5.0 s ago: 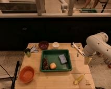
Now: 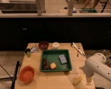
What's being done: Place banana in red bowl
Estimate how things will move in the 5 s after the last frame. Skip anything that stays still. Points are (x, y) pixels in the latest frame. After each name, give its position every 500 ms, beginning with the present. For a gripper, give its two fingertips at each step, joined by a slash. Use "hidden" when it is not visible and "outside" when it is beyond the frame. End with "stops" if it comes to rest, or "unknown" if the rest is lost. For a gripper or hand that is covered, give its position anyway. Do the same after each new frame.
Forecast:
robot's right gripper: (90, 83)/(81, 69) (88, 85)/(79, 71) (87, 86)/(78, 73) (87, 86)/(77, 74) (86, 87)/(77, 74) (87, 87)/(77, 74) (87, 86)/(77, 74) (87, 86)/(78, 74) (88, 86)/(78, 74) stops

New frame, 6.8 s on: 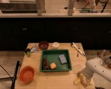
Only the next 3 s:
yellow banana: (79, 80) (79, 80) (78, 79) (78, 78) (79, 75) (78, 73) (77, 70)
robot's right gripper: (89, 86)/(80, 74) (86, 86)/(77, 75) (82, 84)/(78, 78) (81, 79)/(80, 79) (81, 77)/(81, 76) (80, 74)/(80, 73) (77, 71)/(76, 70)

